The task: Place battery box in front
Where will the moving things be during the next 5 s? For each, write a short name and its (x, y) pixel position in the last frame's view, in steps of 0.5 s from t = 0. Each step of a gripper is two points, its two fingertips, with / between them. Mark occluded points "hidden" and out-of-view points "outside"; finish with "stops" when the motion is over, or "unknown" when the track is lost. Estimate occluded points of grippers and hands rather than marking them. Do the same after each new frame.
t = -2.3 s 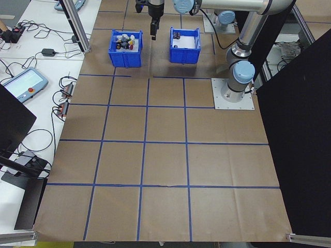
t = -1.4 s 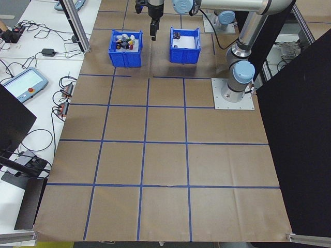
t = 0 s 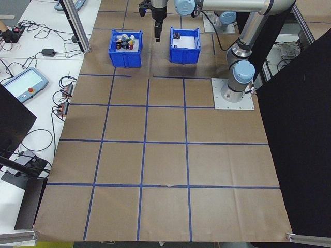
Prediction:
blue bin with colourful buttons: (126, 49) (126, 49) (126, 49) (126, 49) (126, 49) (125, 47) (124, 36) (122, 24) (128, 15) (138, 6) (145, 0)
blue bin with dark batteries: (185, 45) (185, 45) (185, 45) (185, 45) (185, 45) (185, 45) (185, 45) (185, 45) (178, 46) (167, 47) (155, 46)
right gripper: (158, 42)/(158, 35) (176, 44)/(174, 38) (186, 42)/(180, 37) (195, 39)/(184, 37) (202, 37)/(189, 37) (199, 39)/(192, 40) (199, 41)/(194, 41) (199, 42)/(196, 42) (192, 42)/(190, 42) (184, 42)/(181, 41) (173, 40)/(170, 40)
left gripper: outside (128, 10)/(139, 16) (130, 22)/(142, 26) (132, 35)/(145, 37) (134, 45)/(147, 46) (135, 44)/(144, 45) (135, 31)/(141, 31) (134, 18)/(139, 18) outside outside outside

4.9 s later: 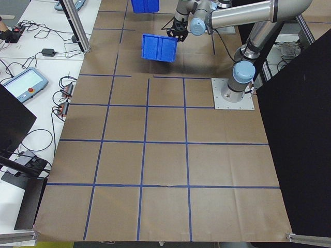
blue bin with colourful buttons: (145, 0) hidden hidden hidden (165, 6) (171, 11) (172, 18) (173, 24) (174, 31) (172, 37) (172, 39)
blue bin with dark batteries: (159, 48) (143, 41) (127, 35) (124, 34) (122, 34) (126, 41) stops
right gripper: (177, 41)/(175, 41) (159, 37)/(157, 36) (143, 33)/(141, 32) (136, 36)/(134, 35) (131, 38)/(129, 37) (132, 40)/(127, 40) (136, 40)/(127, 38) (139, 41)/(127, 36) (143, 41)/(129, 35) (146, 43)/(140, 36) (150, 42)/(148, 35)
left gripper: outside outside outside outside outside (182, 3)/(185, 3) (183, 10)/(186, 10) (184, 17)/(187, 17) (185, 24)/(188, 24) (184, 30)/(187, 30) (183, 32)/(189, 33)

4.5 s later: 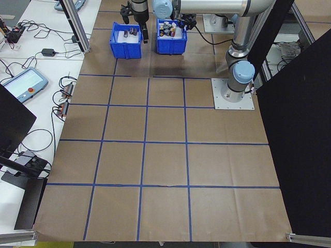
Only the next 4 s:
right gripper: (146, 43)/(140, 36) (149, 42)/(147, 35) (154, 42)/(154, 34) (160, 42)/(161, 35) stops
left gripper: (184, 30)/(187, 30) (183, 32)/(189, 33) (181, 32)/(189, 33) (176, 26)/(189, 29) outside outside outside outside outside

